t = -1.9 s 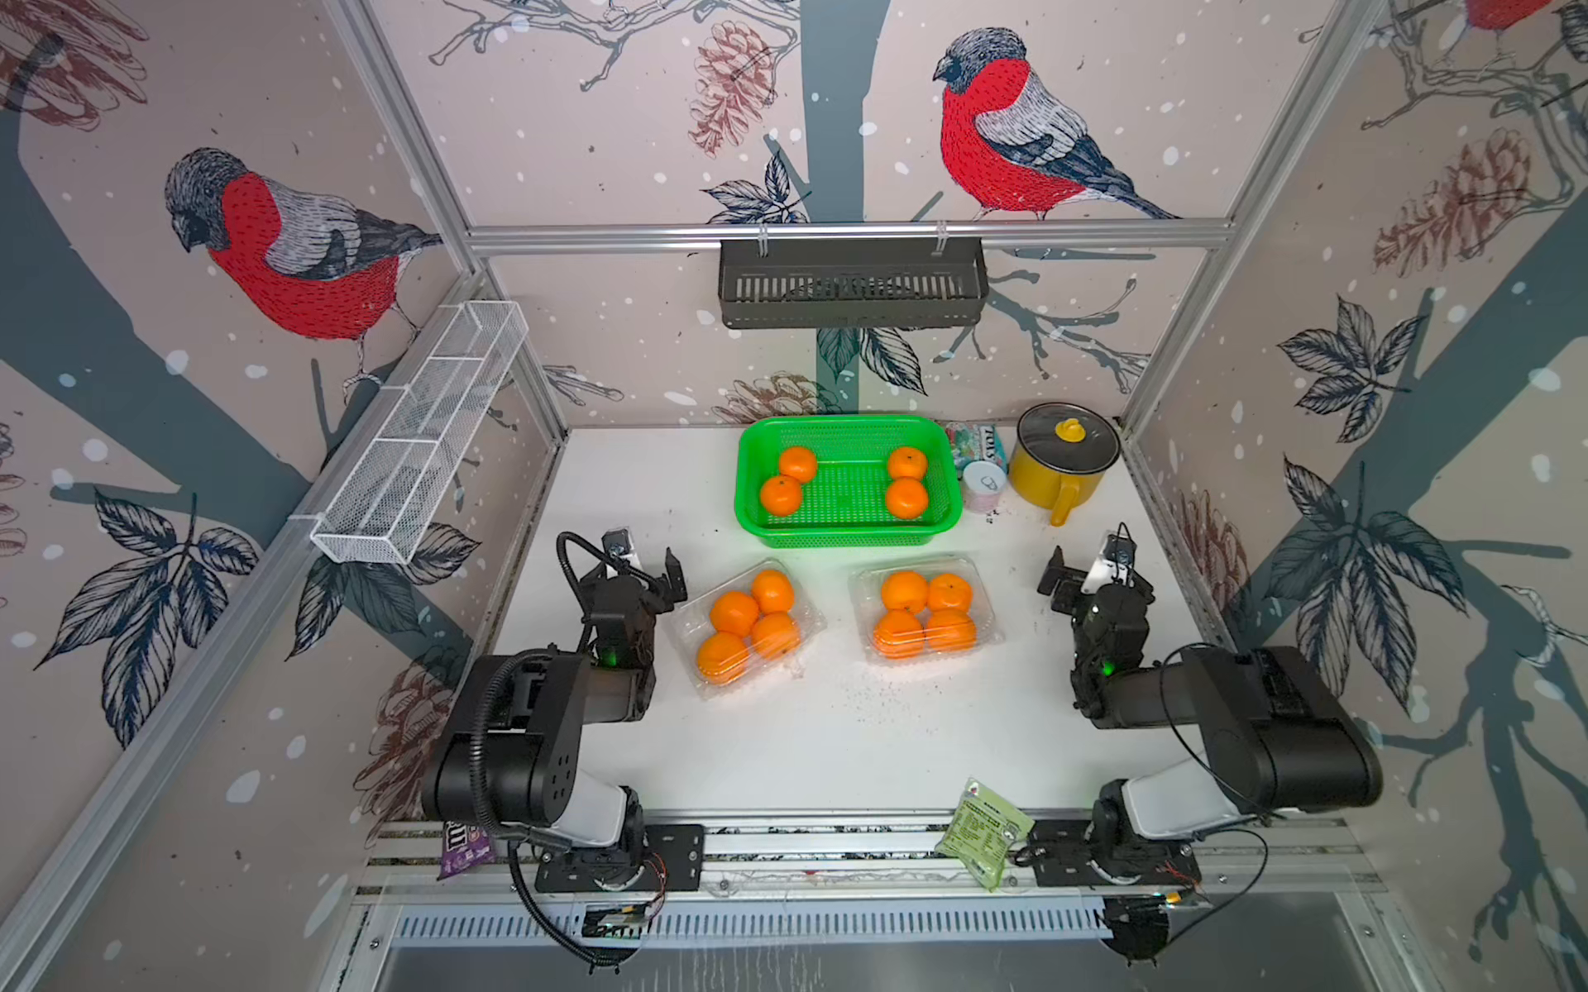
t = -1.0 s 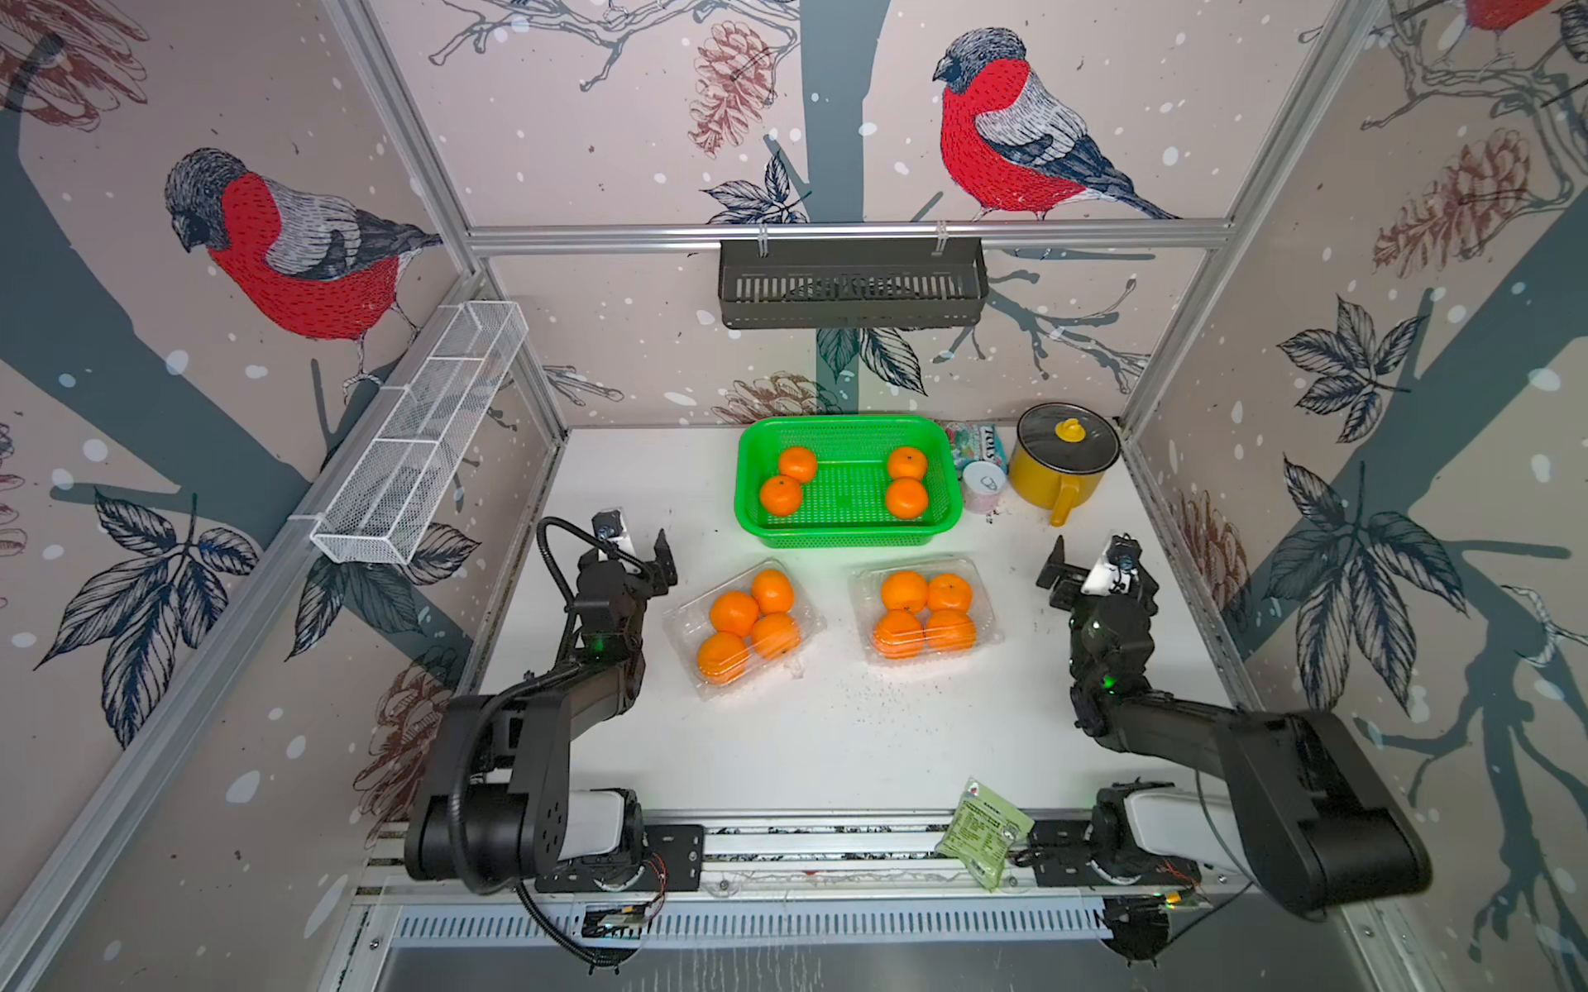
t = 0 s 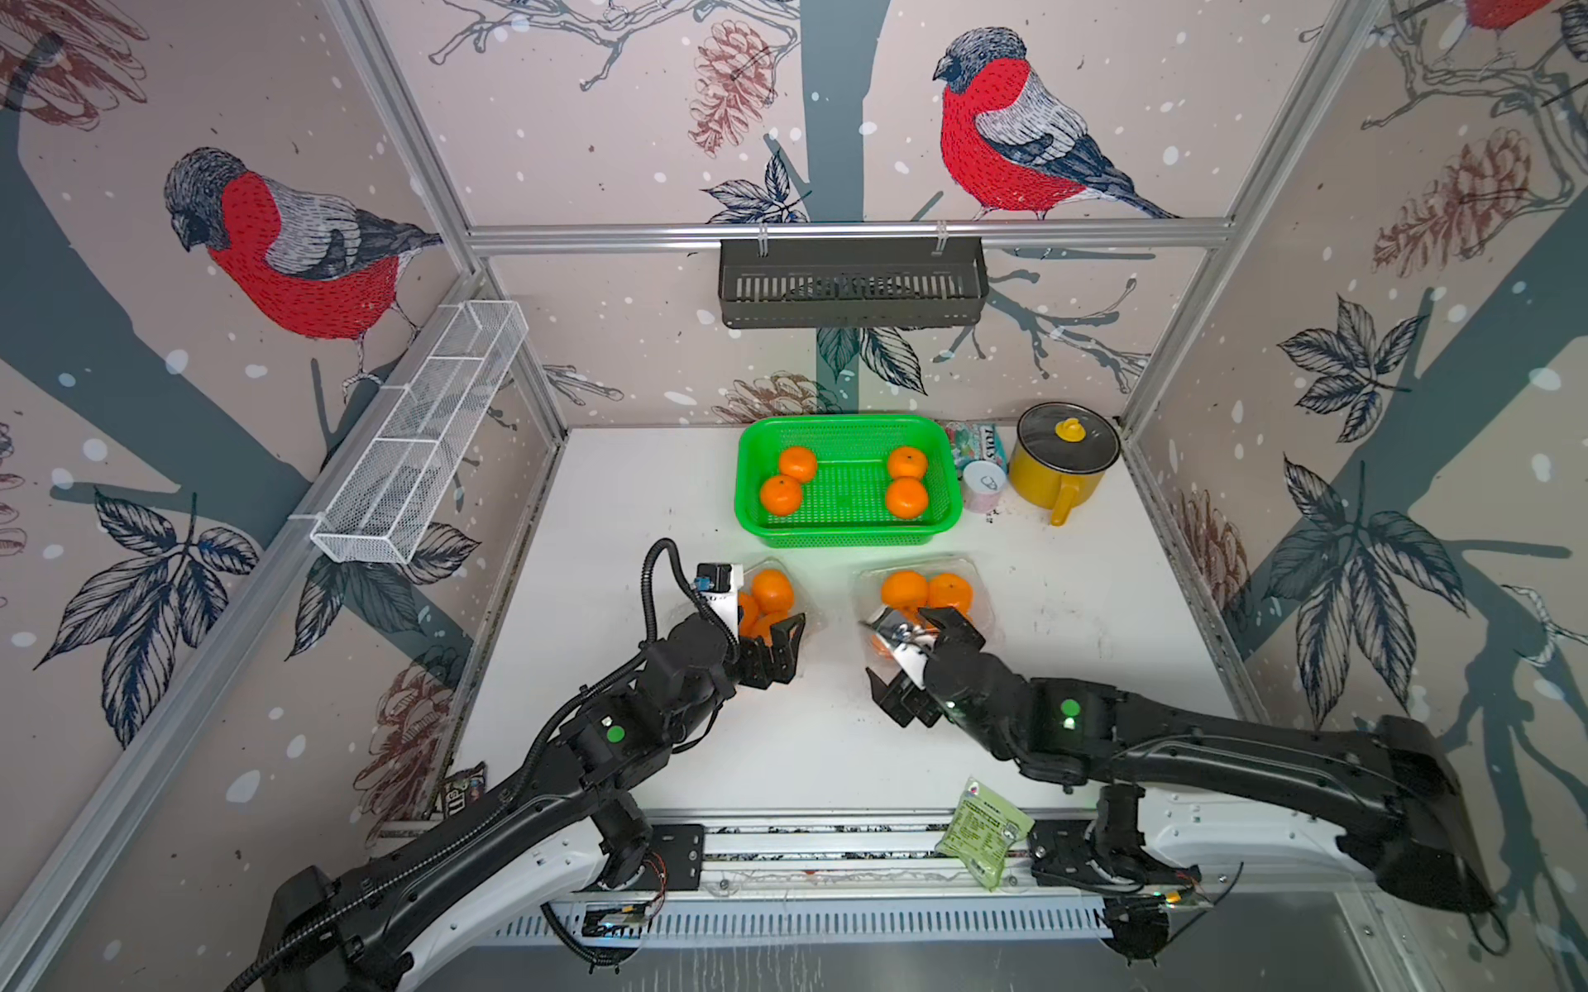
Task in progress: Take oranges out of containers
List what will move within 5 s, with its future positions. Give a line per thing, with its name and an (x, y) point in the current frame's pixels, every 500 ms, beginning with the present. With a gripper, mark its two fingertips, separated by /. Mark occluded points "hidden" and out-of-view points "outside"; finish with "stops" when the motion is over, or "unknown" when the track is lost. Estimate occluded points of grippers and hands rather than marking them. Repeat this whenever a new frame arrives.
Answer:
robot's left gripper: (744, 609)/(803, 618) (729, 636)/(781, 649) (746, 651)/(795, 666) (757, 654)/(806, 669) (758, 657)/(807, 671) (760, 658)/(809, 673) (760, 660)/(809, 675) (781, 686)/(821, 697) (814, 704)/(854, 710) (843, 681)/(854, 678) (851, 655)/(852, 653)
robot's right gripper: (873, 665)/(922, 611) (925, 677)/(950, 620) (909, 670)/(926, 614) (912, 669)/(927, 614) (913, 664)/(929, 609) (906, 660)/(921, 606) (903, 655)/(919, 600) (900, 660)/(914, 608) (898, 647)/(919, 597) stops

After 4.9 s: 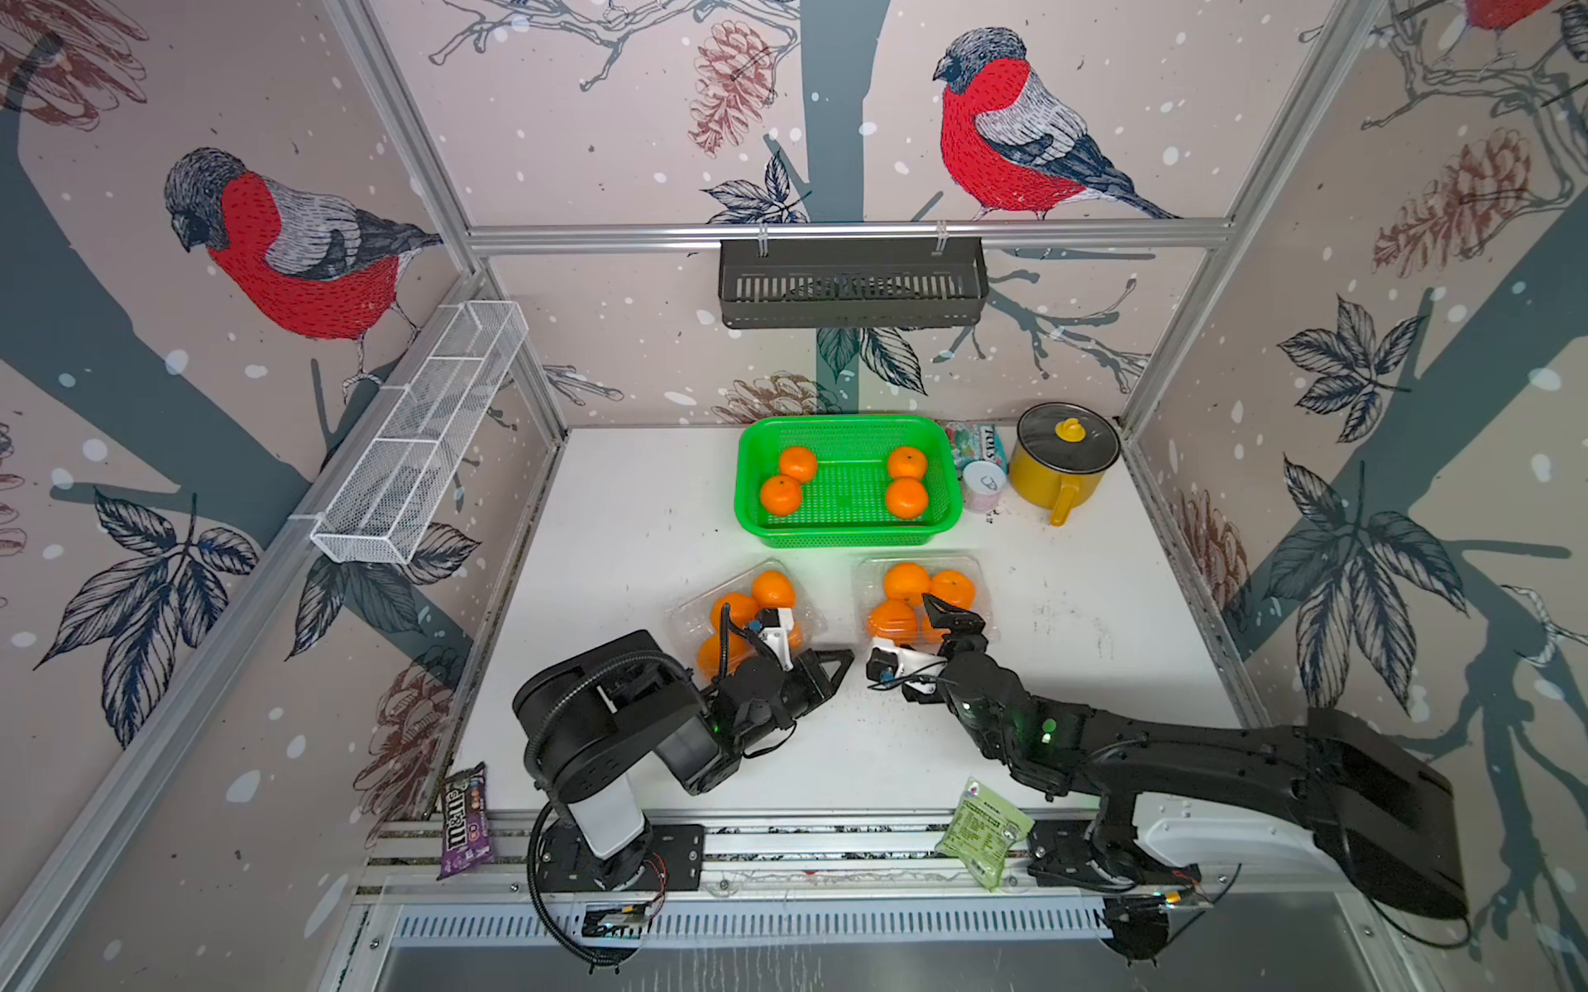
clear clamshell of oranges: (747, 625) (740, 616) (743, 610) (736, 593) stops
robot's left gripper: (849, 659)/(853, 656) (840, 648)/(841, 647) (818, 646)/(820, 645) (845, 668)/(847, 666) (834, 644)/(838, 640) (814, 672)/(825, 662) (844, 666)/(848, 659) (846, 652)/(848, 647) stops

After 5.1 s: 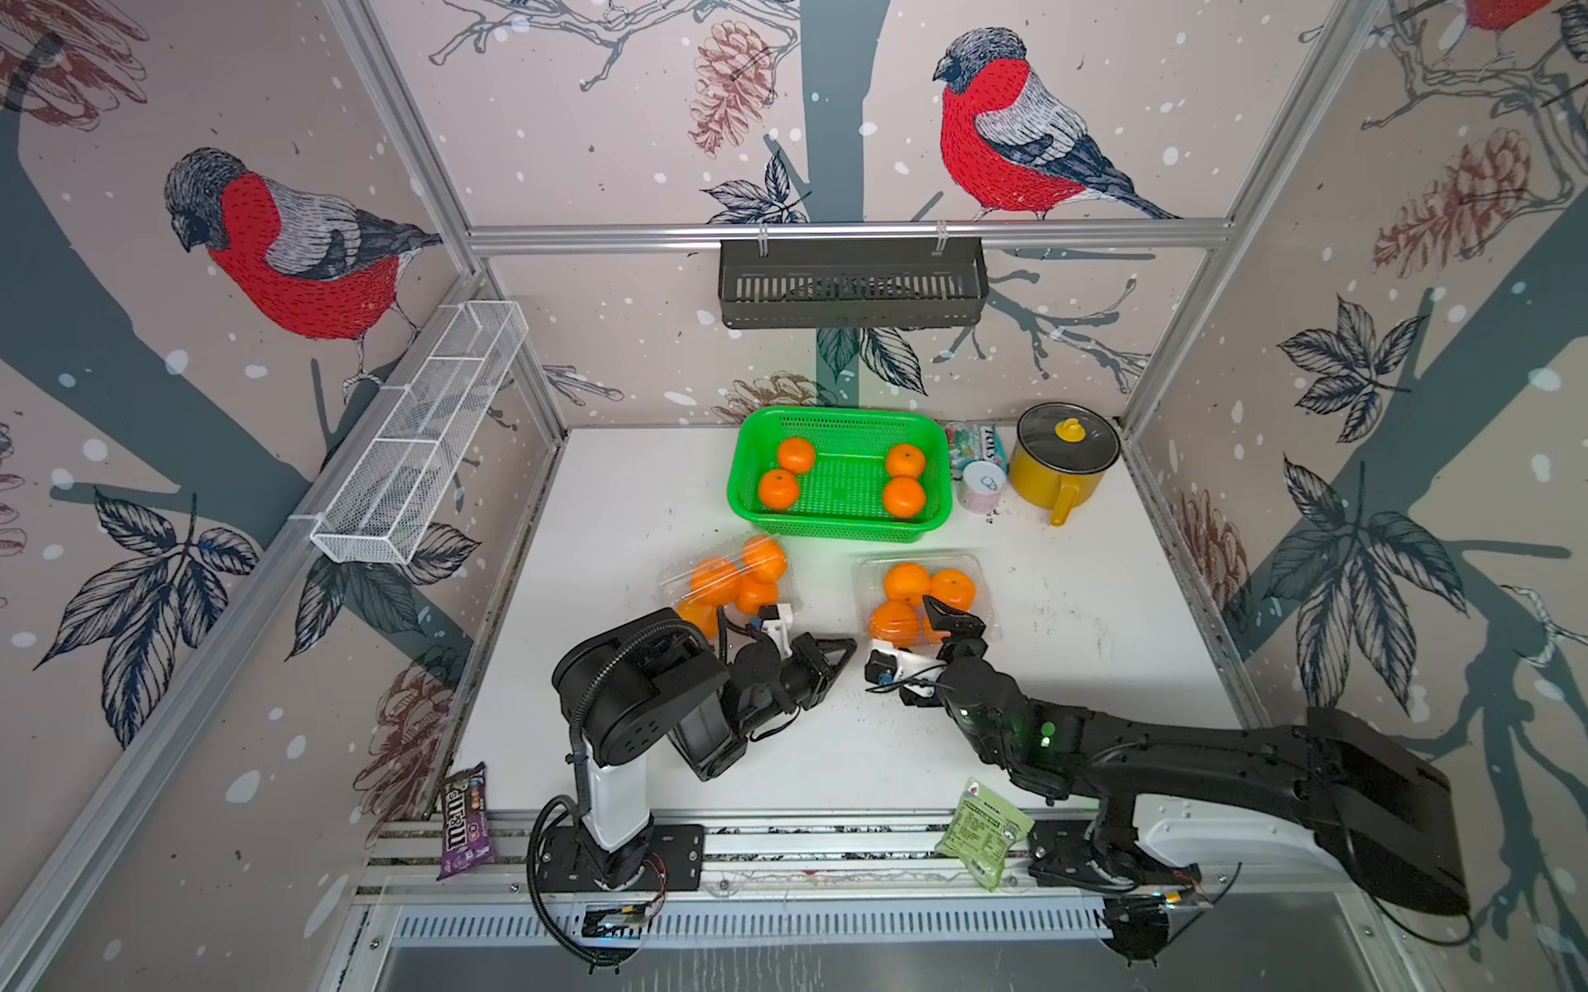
robot's right gripper: (904, 648)/(927, 598) (904, 650)/(927, 600) (904, 651)/(927, 600) (904, 652)/(925, 602) (902, 653)/(923, 603) (897, 655)/(916, 604) (896, 651)/(913, 601) (896, 647)/(913, 597) (902, 639)/(915, 596) (906, 622)/(914, 596) (907, 612)/(909, 607)

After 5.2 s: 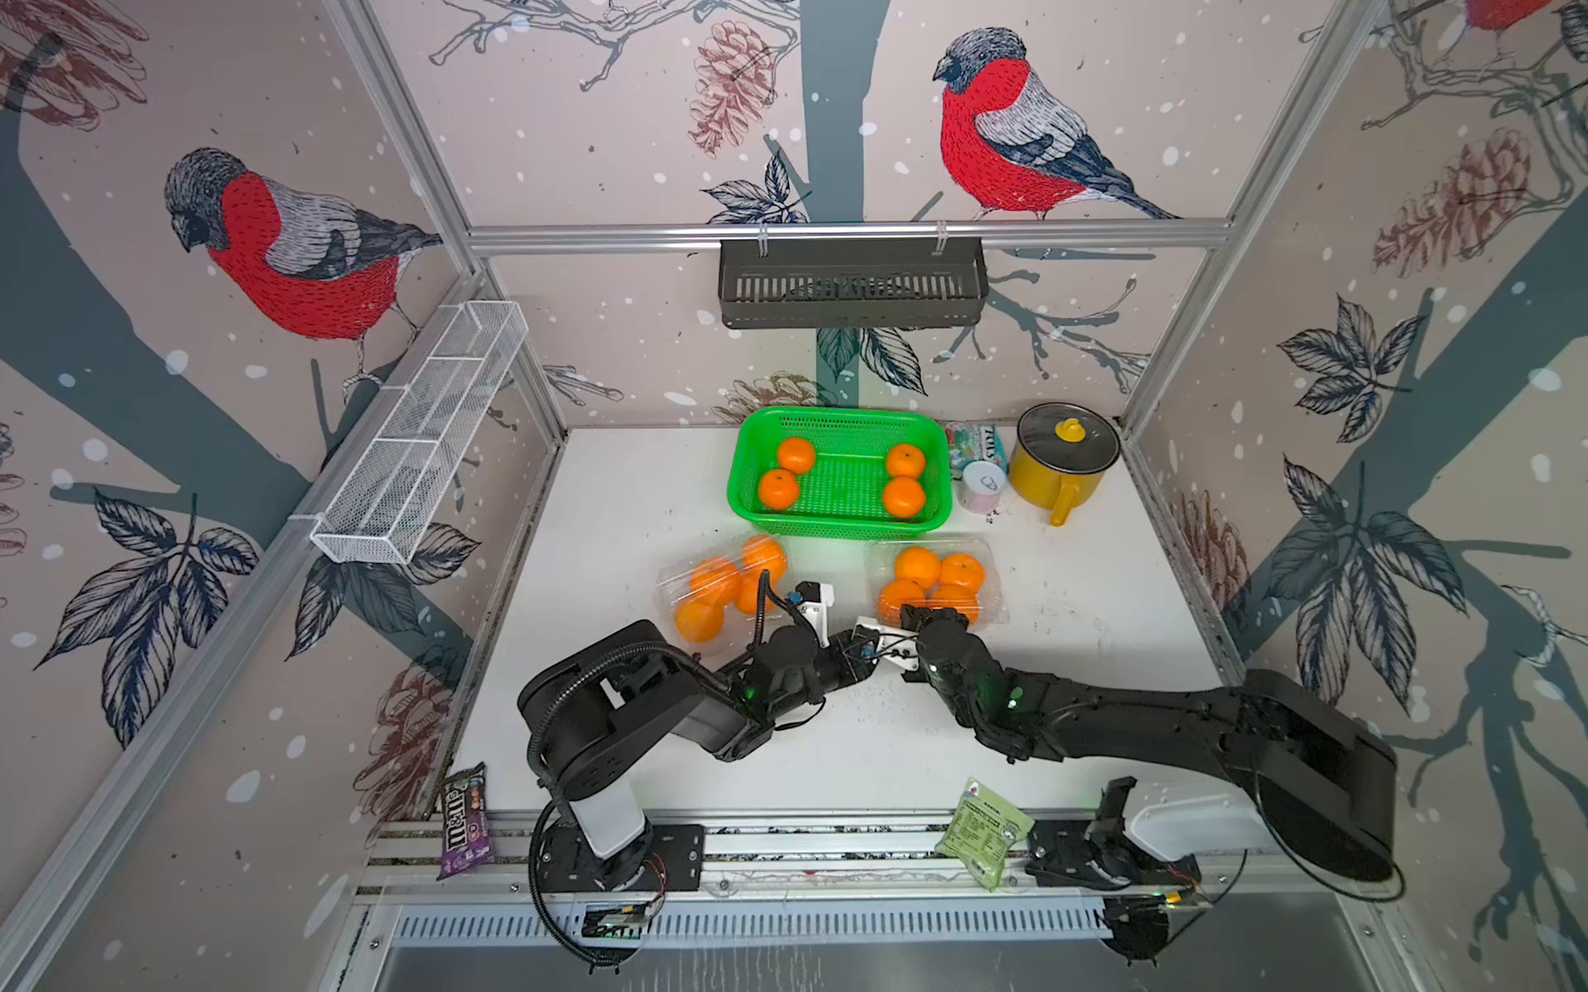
robot's right gripper: (907, 608)/(907, 606) (915, 632)/(930, 594) (924, 632)/(937, 592) (930, 627)/(940, 587) (926, 618)/(935, 580) (925, 603)/(931, 577) (925, 585)/(925, 583) (922, 584)/(923, 582) (916, 589)/(917, 587) (912, 592)/(912, 590) (912, 577)/(913, 575)

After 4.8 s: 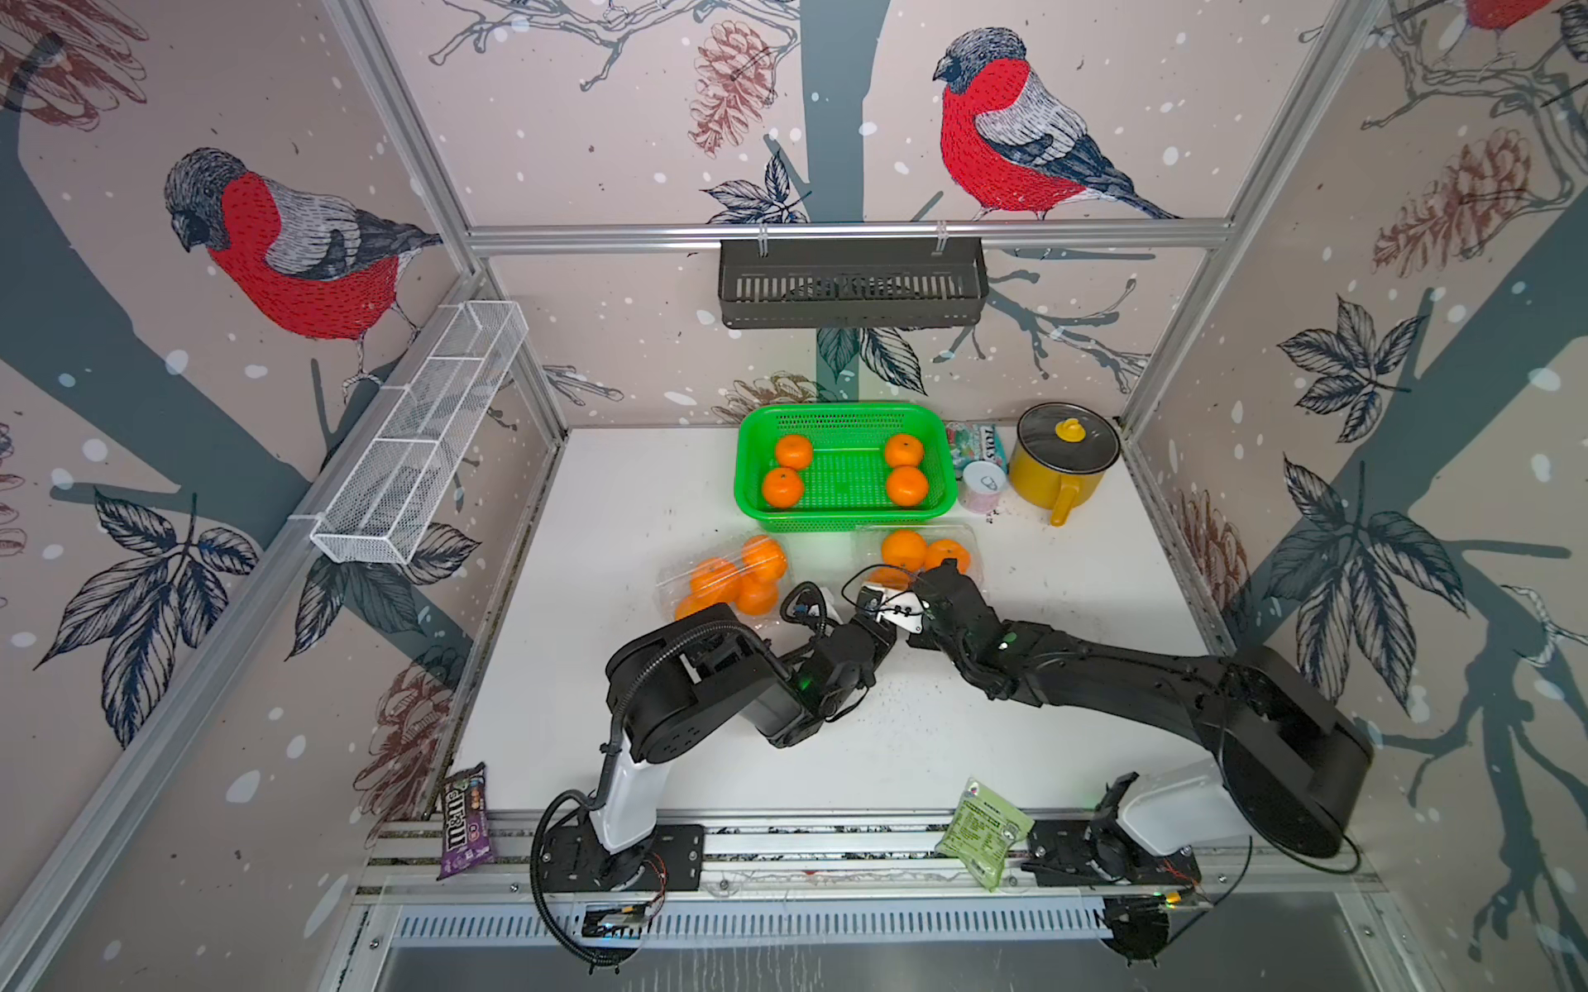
clear clamshell of oranges: (918, 573) (918, 573) (921, 570) (925, 560) (938, 551) (943, 546) (945, 543) (945, 543) (945, 543) (948, 546) (954, 559)
orange: hidden hidden hidden hidden (963, 578) (967, 582) (970, 585) (970, 585) (970, 585) (974, 590) (984, 609)
robot's left gripper: (885, 623)/(894, 610) (880, 623)/(889, 610) (873, 622)/(885, 609) (878, 607)/(896, 593) (896, 561)/(918, 551) (905, 524)/(932, 518) (903, 502)/(934, 502) stops
robot's right gripper: (913, 588)/(913, 585) (915, 571)/(915, 568) (922, 562)/(923, 559) (923, 564)/(955, 510) (1002, 538)/(1081, 526) (1031, 567)/(1088, 585) (1029, 582)/(1068, 607) (1003, 586)/(1034, 605) (1007, 589)/(1029, 604) (1002, 590)/(1016, 600) (1026, 605)/(1028, 606)

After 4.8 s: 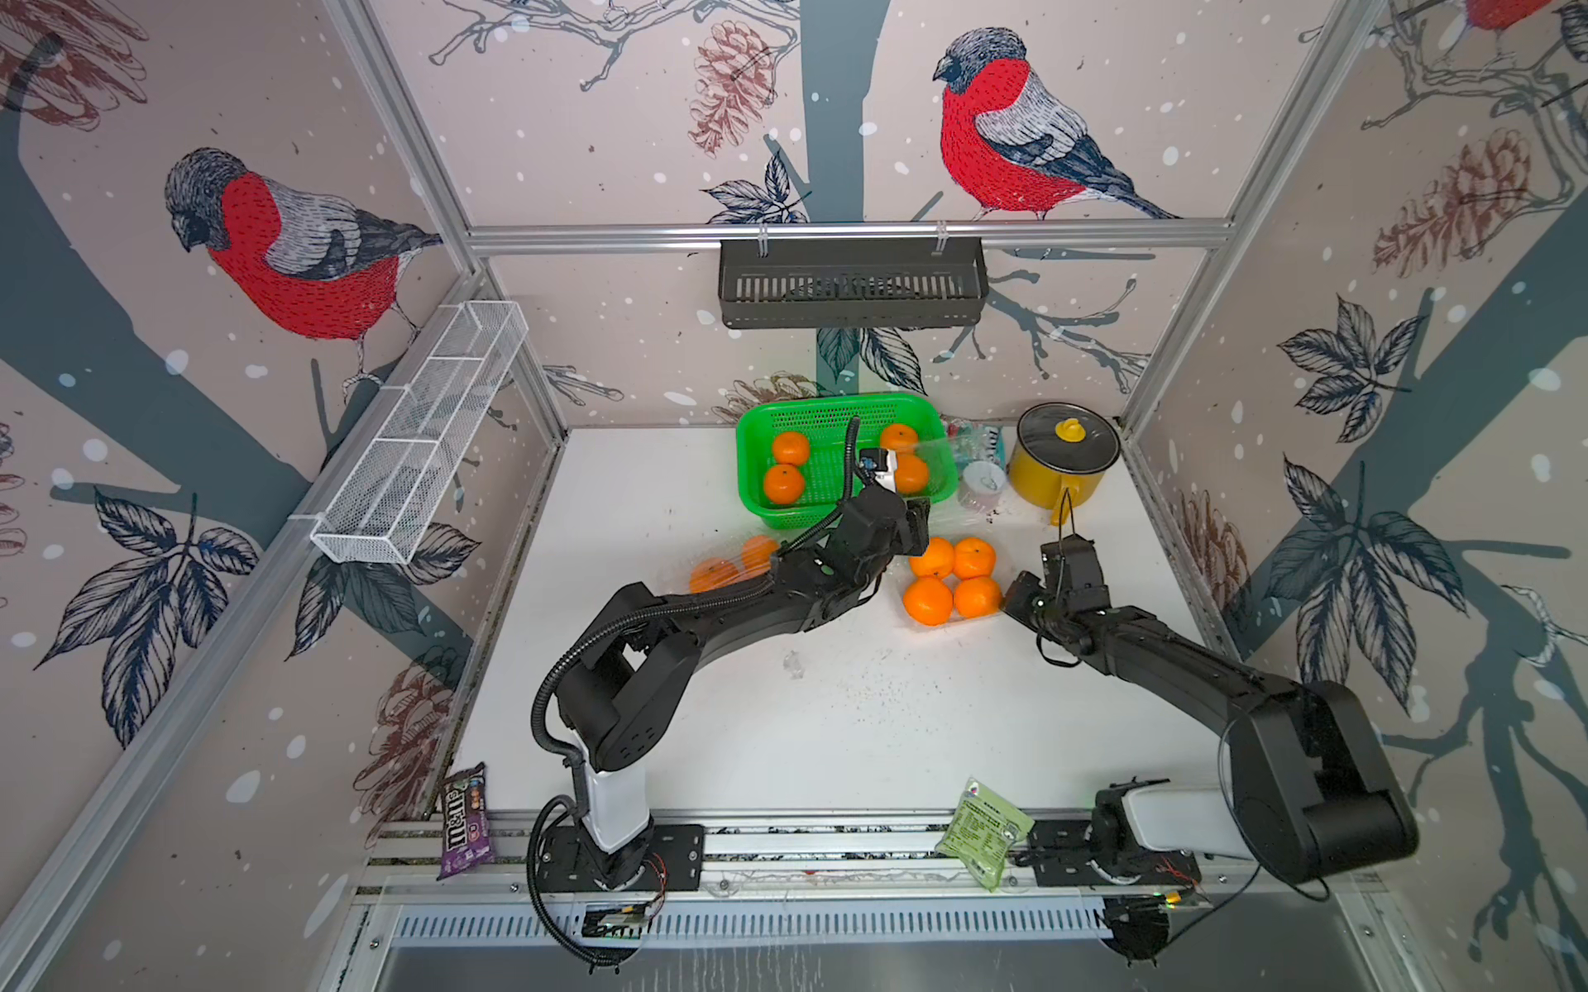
clear clamshell of oranges: (950, 548) (959, 575) (956, 586) stops
orange: (978, 595) (994, 630) (988, 641) (985, 642) (985, 642) (985, 642) (982, 621) (973, 568) (965, 515) (930, 463) (854, 412)
robot's left gripper: (898, 501)/(929, 501) (898, 503)/(930, 504) (889, 516)/(921, 516) (855, 503)/(895, 507) (790, 520)/(853, 527) (779, 536)/(841, 544) (777, 541)/(840, 549) (777, 542)/(839, 549) (771, 540)/(833, 545) (736, 522)/(804, 517) (716, 527)/(783, 517)
robot's right gripper: (1015, 597)/(1017, 598) (1038, 632)/(1041, 633) (1011, 623)/(1046, 647) (972, 619)/(1022, 639) (978, 620)/(1032, 631) (965, 633)/(1014, 636) (969, 636)/(1016, 637) (980, 631)/(1017, 631) (984, 565)/(1023, 567) (912, 427)/(945, 427) (848, 408)/(874, 406)

